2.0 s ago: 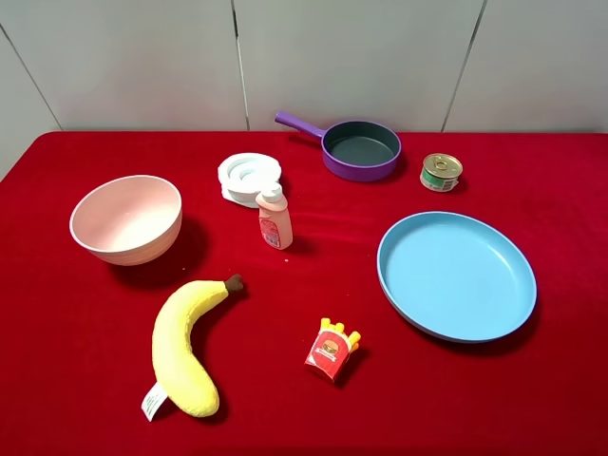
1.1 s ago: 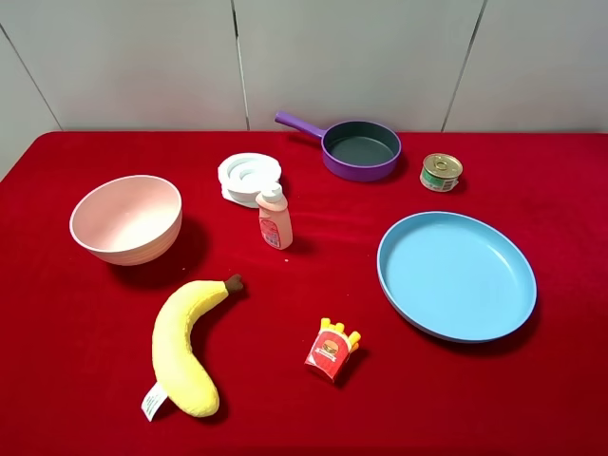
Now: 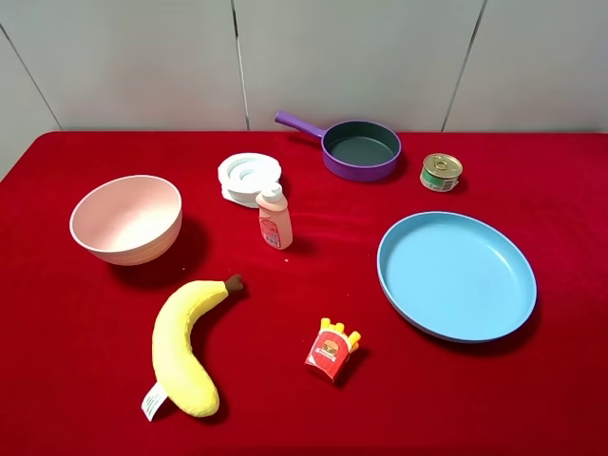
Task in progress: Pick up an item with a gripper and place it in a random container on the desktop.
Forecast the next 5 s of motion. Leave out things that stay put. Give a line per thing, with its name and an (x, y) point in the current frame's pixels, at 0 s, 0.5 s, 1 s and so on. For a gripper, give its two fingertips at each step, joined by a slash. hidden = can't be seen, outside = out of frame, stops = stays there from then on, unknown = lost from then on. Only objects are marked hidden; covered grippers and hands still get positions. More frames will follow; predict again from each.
black robot gripper: outside outside outside outside (566, 167)/(598, 152) (529, 152)/(576, 138) (488, 132)/(554, 121) (458, 127)/(526, 116) (441, 132)/(501, 121) (429, 148)/(486, 134) (426, 162)/(478, 146)

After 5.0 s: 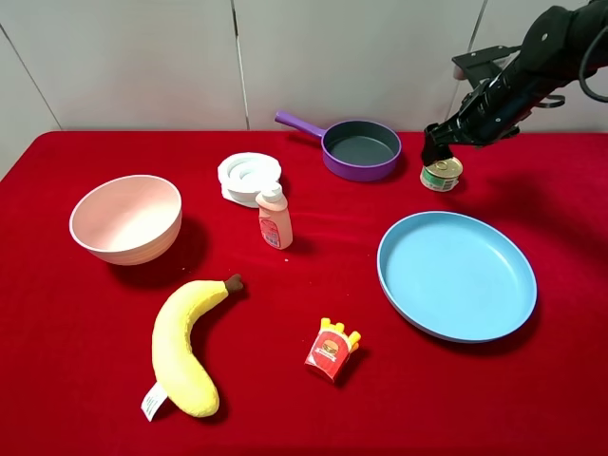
small tin can with green label: (441, 172) (441, 172) (441, 172) (441, 172) (441, 172) (441, 172) (442, 171) (443, 171) (433, 159) (417, 140) (380, 128)
black robot gripper: (426, 162)/(478, 145) (428, 170)/(479, 153) (425, 177)/(475, 163) (423, 182)/(471, 169) (420, 183)/(469, 170) (418, 182)/(467, 170) (423, 182)/(462, 171) (425, 181)/(460, 172) (413, 170)/(449, 160) (395, 151)/(433, 141) (356, 141)/(395, 129)

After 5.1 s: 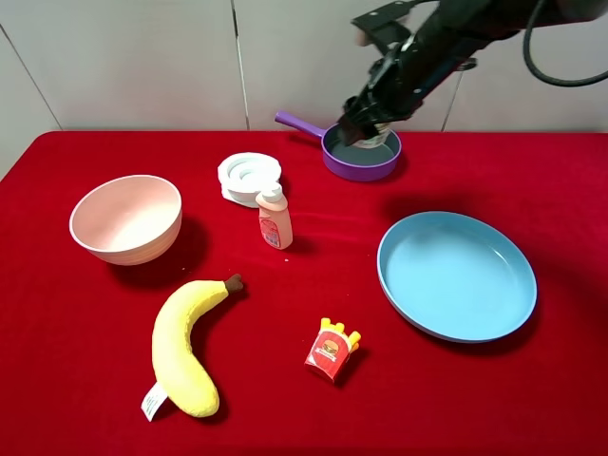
small tin can with green label: (369, 128) (309, 143) (233, 127) (164, 122) (119, 143) (123, 169) (129, 191) (134, 205) (133, 209) (135, 227) (135, 227)
black robot gripper: (344, 142)/(384, 129) (284, 157)/(323, 143) (204, 143)/(244, 127) (129, 140)/(168, 117) (76, 162)/(112, 134) (85, 189)/(112, 156) (95, 214)/(116, 176) (102, 229)/(121, 191) (100, 226)/(113, 190) (99, 225)/(98, 199) (99, 226)/(97, 200)

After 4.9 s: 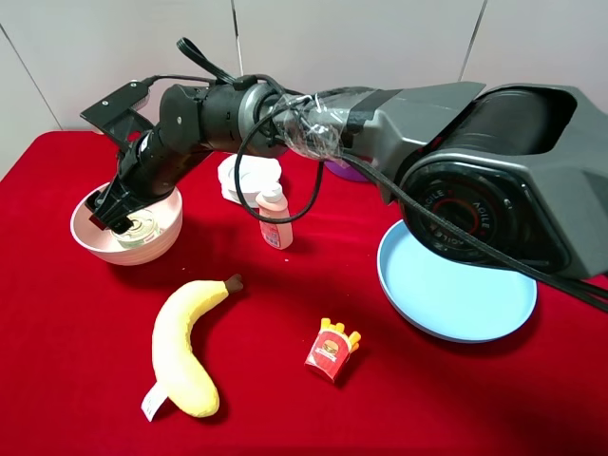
black robot gripper: (98, 224)/(96, 199) (103, 230)/(100, 206) (130, 215)/(131, 197) (162, 195)/(168, 183) (195, 176)/(206, 169) (293, 217)/(305, 214) (404, 276)/(419, 270) (475, 330)/(512, 256) outside outside outside

